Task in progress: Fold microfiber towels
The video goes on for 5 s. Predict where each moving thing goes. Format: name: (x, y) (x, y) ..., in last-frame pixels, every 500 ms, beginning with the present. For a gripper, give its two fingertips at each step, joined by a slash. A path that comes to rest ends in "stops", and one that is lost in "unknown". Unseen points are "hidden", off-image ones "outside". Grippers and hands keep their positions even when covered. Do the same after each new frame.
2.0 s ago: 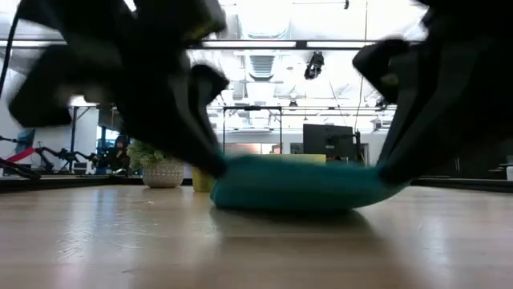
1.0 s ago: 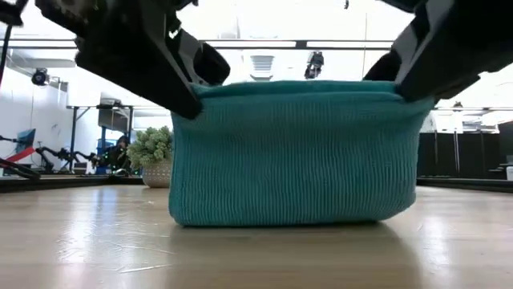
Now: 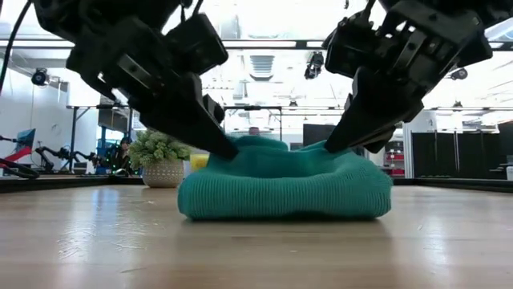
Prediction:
teal microfiber towel: (285, 181) (254, 179) (253, 179) (254, 181) (254, 184) (254, 186) (253, 188) (255, 188) (260, 191) stops
robot's left gripper: (233, 153)/(233, 153) (215, 151)/(215, 151) (222, 152)/(222, 152) (232, 163)/(232, 163) (235, 171)/(235, 171) (232, 170)/(232, 170) (239, 151)/(246, 149) (237, 187)/(238, 186) (231, 196)/(230, 195) (235, 182)/(236, 182) (232, 198)/(233, 198)
robot's right gripper: (328, 150)/(328, 150) (316, 157)/(316, 157) (308, 159)/(308, 159) (317, 159)/(317, 159) (318, 165)/(318, 165) (315, 177)/(318, 178) (290, 157)/(295, 162) (286, 174)/(292, 179) (292, 174)/(298, 182) (332, 152)/(316, 159) (323, 176)/(302, 161)

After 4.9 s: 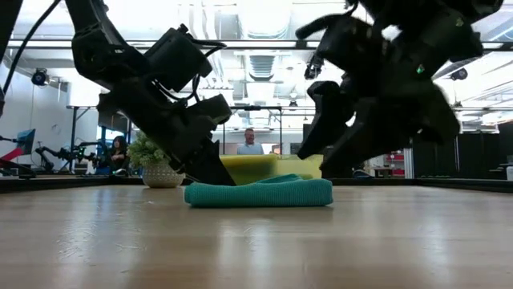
teal microfiber towel: (259, 193) (259, 193) (259, 193) (261, 192) (261, 191) (260, 188) (266, 155) (275, 127) (283, 117) (286, 120) (289, 124)
robot's left gripper: (232, 198)/(233, 198) (229, 201)/(230, 200) (229, 201)/(231, 201) (229, 201)/(230, 201) (229, 201)/(230, 201) (246, 144)/(247, 142) (244, 70)/(244, 58) (257, 47)/(256, 15) (280, 44)/(279, 8) (273, 99)/(277, 73) (257, 99)/(257, 98)
robot's right gripper: (323, 169)/(301, 157) (349, 196)/(318, 174) (323, 211)/(299, 181) (307, 216)/(294, 189) (309, 206)/(304, 196) (302, 190)/(301, 189) (295, 113)/(295, 113) (295, 84)/(295, 84) (315, 76)/(315, 76) stops

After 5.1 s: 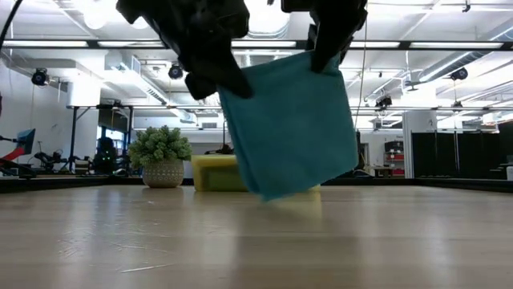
teal microfiber towel: (289, 124) (283, 114) (276, 104) (269, 94) (275, 96) (282, 104) (281, 118) (282, 136) (280, 147) (280, 151) (281, 155)
robot's left gripper: (250, 97)/(250, 96) (240, 69)/(240, 69) (241, 73)/(241, 73) (246, 64)/(246, 64) (251, 69)/(251, 69) (259, 77)/(259, 77) (258, 97)/(258, 97) (259, 111)/(259, 111) (256, 128)/(256, 128) (251, 144)/(251, 144) (249, 150)/(249, 150)
robot's right gripper: (318, 72)/(318, 72) (316, 68)/(315, 68) (306, 72)/(306, 72) (294, 68)/(294, 68) (299, 75)/(299, 75) (304, 83)/(304, 83) (301, 99)/(301, 99) (299, 113)/(299, 113) (302, 133)/(302, 133) (303, 143)/(303, 143) (304, 151)/(304, 151)

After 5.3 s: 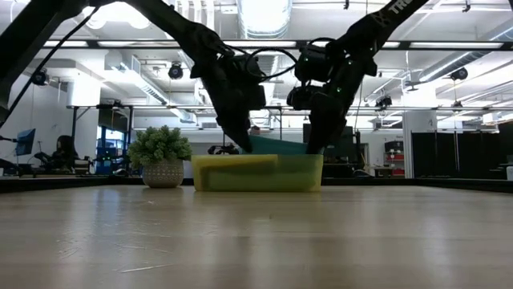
robot's left gripper: (249, 149)/(249, 149) (236, 137)/(236, 131) (230, 122)/(231, 118) (226, 119)/(227, 117) (223, 124)/(224, 122) (227, 117)/(228, 115) outside outside outside outside outside
robot's right gripper: (308, 157)/(309, 158) (302, 117)/(303, 123) (266, 136)/(266, 136) (255, 159)/(255, 159) (272, 152)/(272, 152) (273, 130)/(273, 130) outside outside outside outside outside

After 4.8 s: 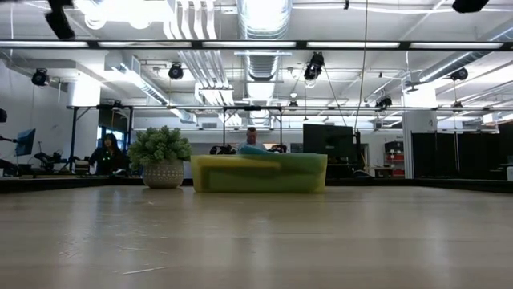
robot's left gripper: outside (125, 19)/(124, 12) (142, 69)/(141, 62) (142, 98)/(142, 91) (139, 136)/(139, 132) (126, 173)/(127, 169) (117, 192)/(119, 188) (116, 197)/(119, 194) (124, 191)/(126, 187) (136, 159)/(137, 154) (89, 50)/(79, 39)
robot's right gripper: outside outside (422, 0)/(418, 8) (395, 47)/(393, 54) (397, 92)/(396, 98) (397, 103)/(396, 109) (397, 103)/(396, 108) (397, 103)/(396, 108) (397, 103)/(396, 108) (397, 102)/(396, 108) (399, 95)/(397, 101)

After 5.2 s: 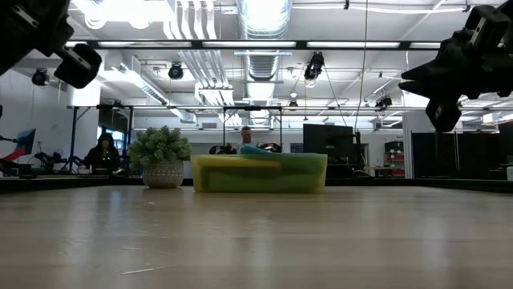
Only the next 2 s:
robot's left gripper: (69, 4)/outside (88, 12)/(78, 1) (92, 16)/(82, 5) (94, 21)/(84, 10) (94, 21)/(84, 10)
robot's right gripper: (401, 82)/(399, 88) (403, 67)/(401, 74) stops

